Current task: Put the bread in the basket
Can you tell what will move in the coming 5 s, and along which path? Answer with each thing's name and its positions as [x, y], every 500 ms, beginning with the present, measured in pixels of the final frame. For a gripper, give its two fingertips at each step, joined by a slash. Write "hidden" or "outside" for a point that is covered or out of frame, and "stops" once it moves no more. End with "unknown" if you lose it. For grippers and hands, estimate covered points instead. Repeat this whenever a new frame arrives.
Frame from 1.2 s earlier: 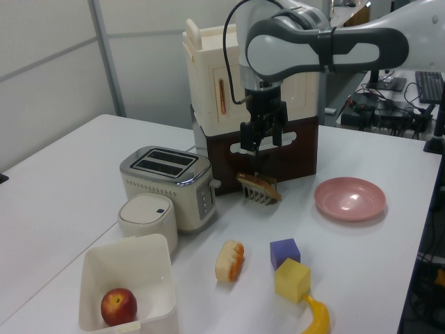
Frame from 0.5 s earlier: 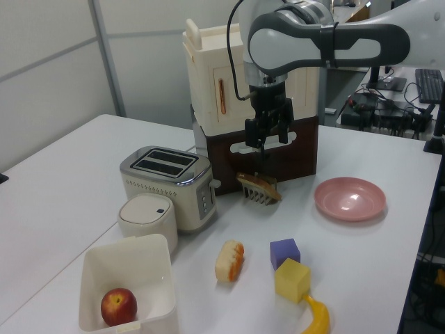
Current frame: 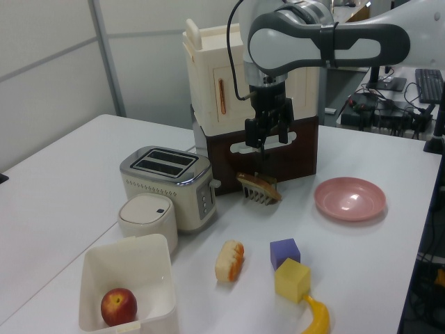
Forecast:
bread roll: [229, 261] [229, 261] [229, 261] [229, 261] [229, 261] [229, 261] [229, 261] [228, 251] [220, 226] [195, 224] [158, 246]
gripper: [283, 144]/[262, 160] [282, 146]/[261, 162] [281, 148]/[260, 164] [282, 150]/[261, 167] [268, 179]/[255, 198] [254, 197]/[256, 218] [231, 230]/[238, 253] [227, 250]/[233, 271] [228, 203]/[231, 220] [200, 219]/[197, 240] [166, 234]/[156, 257]

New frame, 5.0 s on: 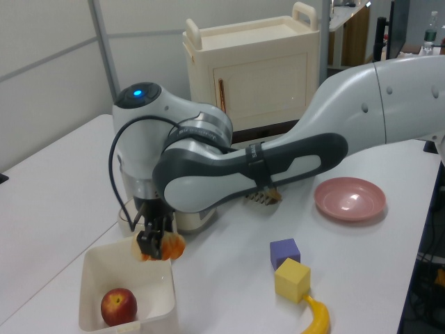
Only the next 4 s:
bread roll: [159, 246] [155, 248] [154, 248] [157, 275] [167, 293] [182, 333] hidden hidden hidden
gripper: [167, 233]/[157, 256] [165, 234]/[154, 257] [164, 234]/[153, 257] [166, 259]/[156, 285] [175, 271]/[166, 300] [184, 300]/outside [184, 286]/[169, 330] [232, 181]/[209, 208] [264, 155]/[238, 173]

